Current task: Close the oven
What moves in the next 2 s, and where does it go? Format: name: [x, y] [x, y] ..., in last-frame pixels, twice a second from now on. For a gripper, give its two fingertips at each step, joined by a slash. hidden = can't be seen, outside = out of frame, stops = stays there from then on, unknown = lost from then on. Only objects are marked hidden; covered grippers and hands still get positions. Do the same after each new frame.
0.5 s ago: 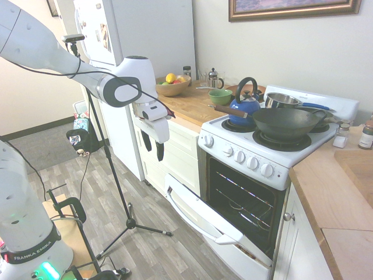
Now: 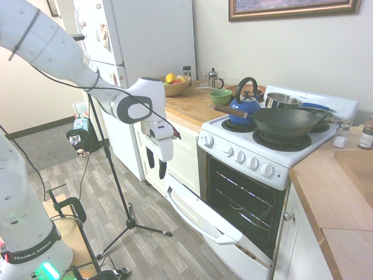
white oven door: [212, 222] [212, 222] [212, 222] [213, 221] [223, 219]
gripper: [162, 177]/[154, 168] [166, 204]/[157, 192] [181, 209]/[170, 198] [187, 211]/[177, 201] [192, 200]/[182, 191]

